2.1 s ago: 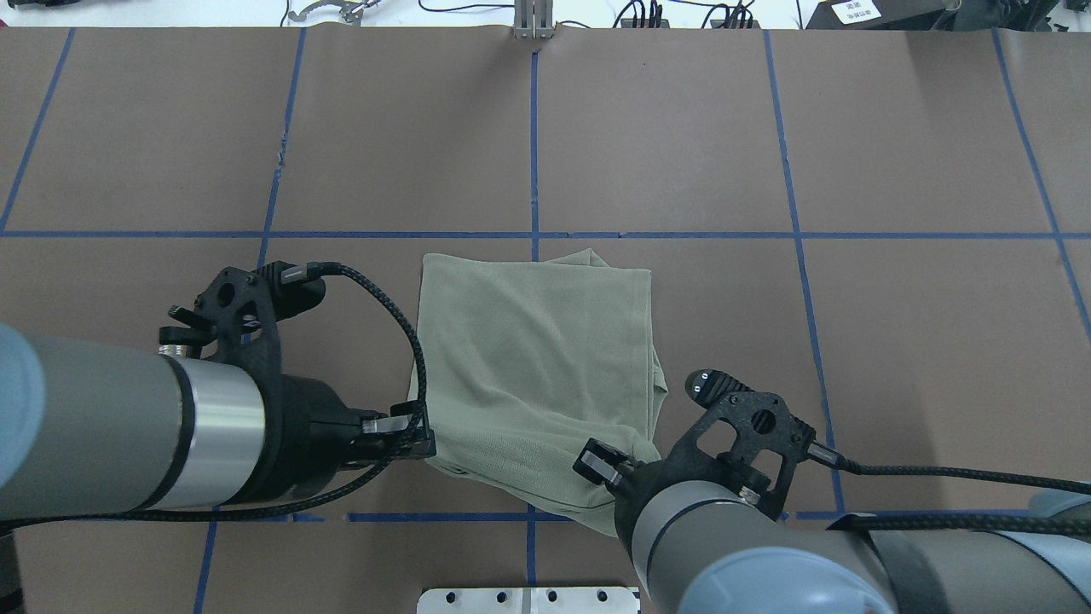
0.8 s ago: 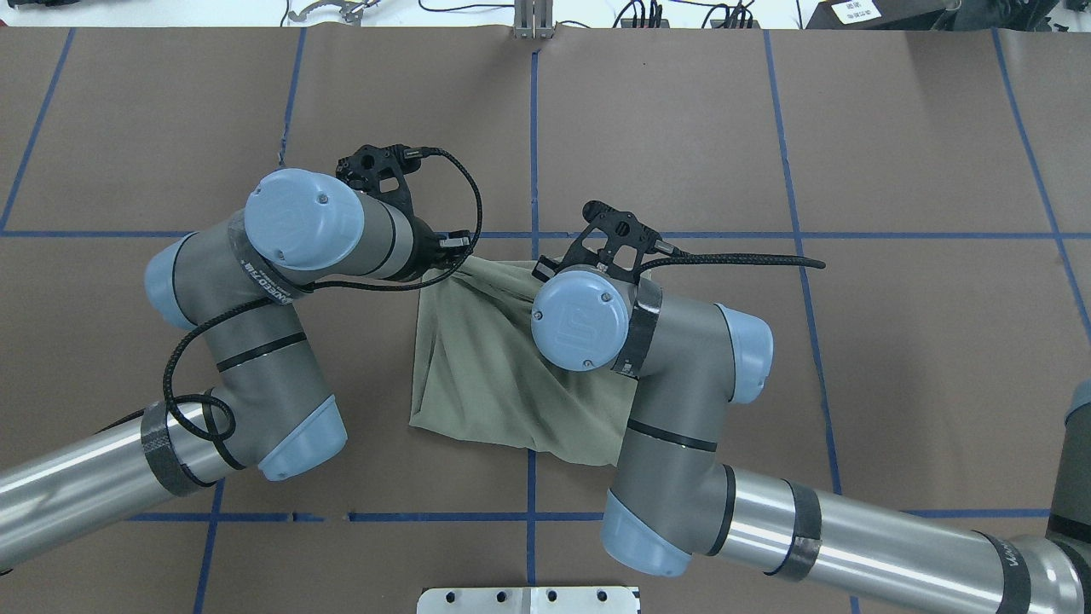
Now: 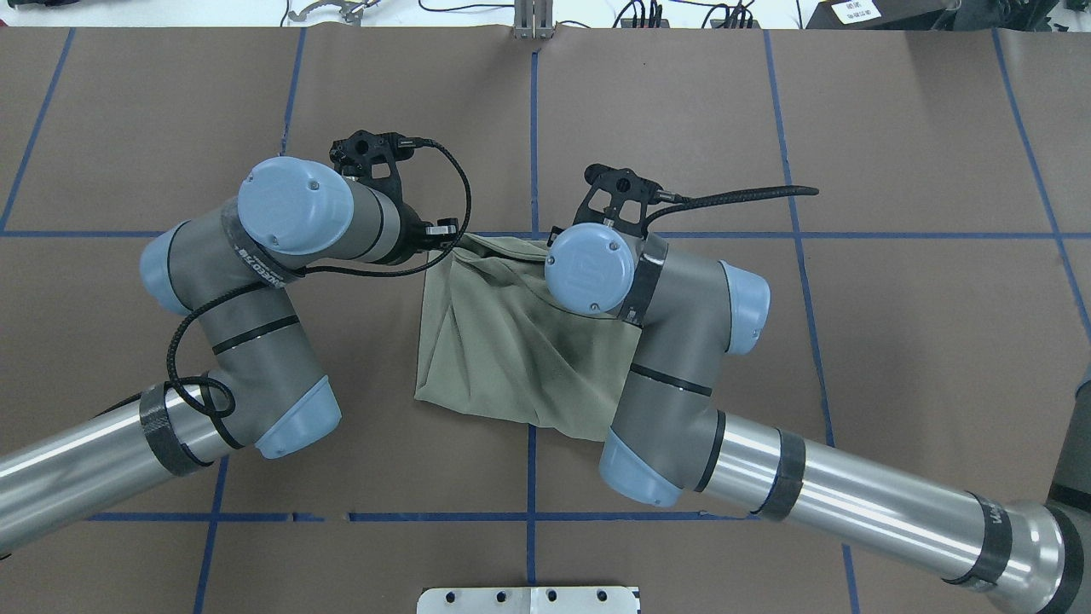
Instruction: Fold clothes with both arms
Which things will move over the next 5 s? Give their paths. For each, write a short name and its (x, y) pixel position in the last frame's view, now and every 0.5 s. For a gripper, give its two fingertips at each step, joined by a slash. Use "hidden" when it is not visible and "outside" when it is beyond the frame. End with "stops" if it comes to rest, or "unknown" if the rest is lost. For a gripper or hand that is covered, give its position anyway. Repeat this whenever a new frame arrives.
robot's left gripper: (424, 243)/(440, 242) (384, 224)/(445, 222) (381, 223)/(443, 221) stops
robot's right gripper: (595, 248)/(612, 254) (560, 238)/(623, 251) (549, 303)/(612, 311) (576, 265)/(636, 267) (619, 176)/(678, 175) (567, 188)/(628, 193) (573, 239)/(622, 246) (584, 242)/(624, 247) (595, 248)/(626, 252) (604, 254)/(606, 254) (626, 225)/(628, 226)

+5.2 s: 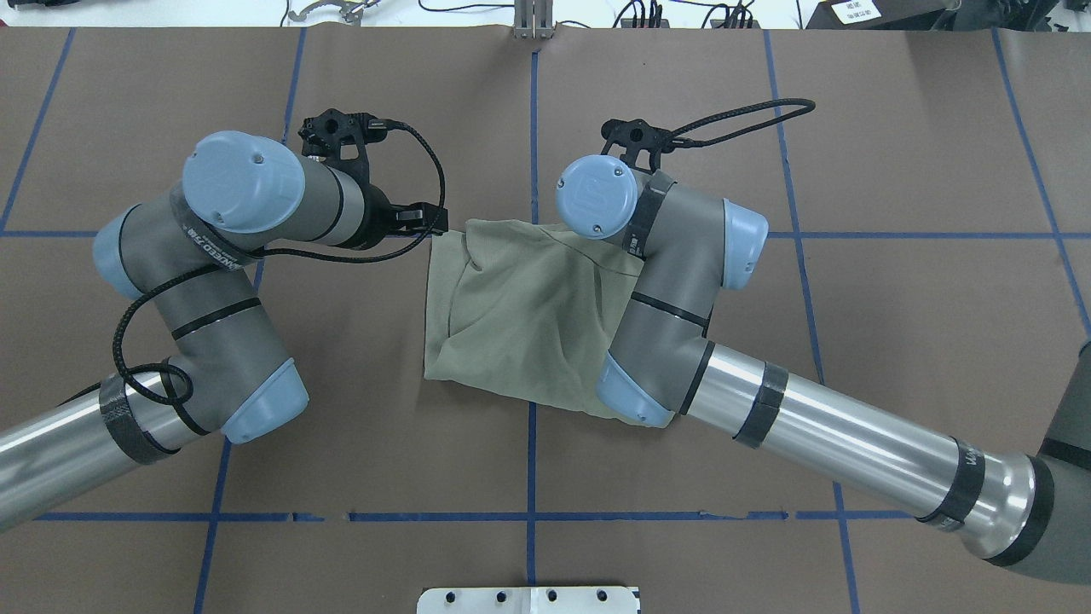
robot's left gripper: (376, 230)/(438, 227) (381, 232)/(443, 229) (404, 269)/(463, 260) (454, 269)/(492, 258) (469, 265)/(493, 258) (471, 265)/(485, 261) (475, 262)/(476, 261) (439, 250)/(440, 250) (420, 256)/(431, 255) (333, 227)/(390, 231) (105, 183)/(175, 207)
robot's right gripper: (634, 218)/(636, 218) (616, 199)/(635, 202) (608, 149)/(673, 152) (624, 142)/(692, 143) (629, 146)/(697, 146) (629, 147)/(697, 147) (630, 147)/(697, 148) (628, 151)/(695, 151) (627, 158)/(693, 158) (642, 150)/(708, 147) (795, 95)/(863, 78)

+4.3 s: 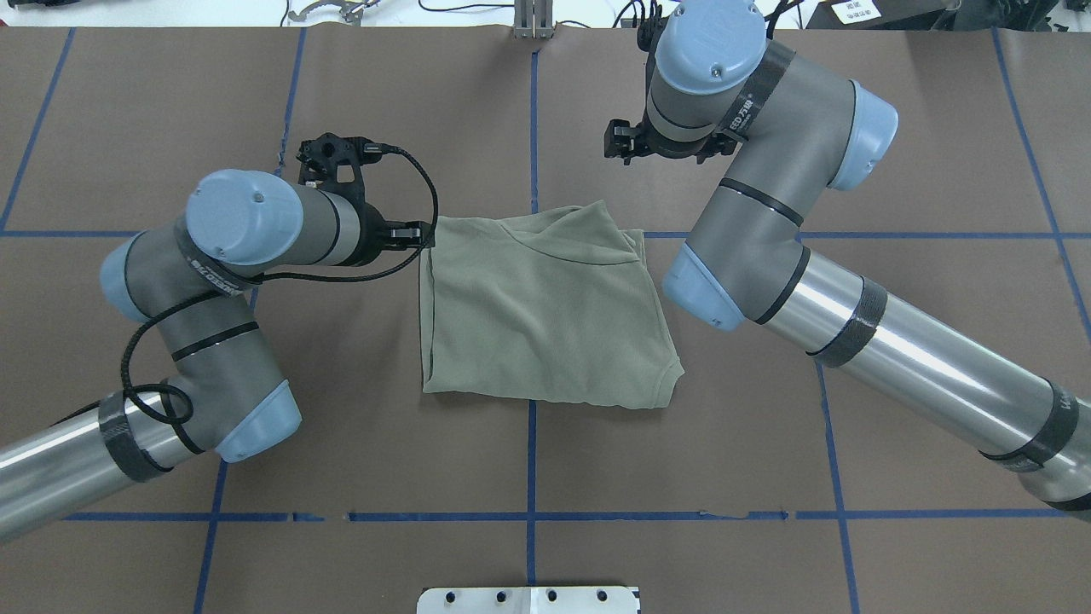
robot's left gripper: (378, 238)/(420, 238) (196, 202)/(263, 218) outside outside outside outside stops
robot's right gripper: (630, 158)/(696, 156) (722, 116)/(790, 104) (976, 78)/(1044, 56) outside outside outside outside stops

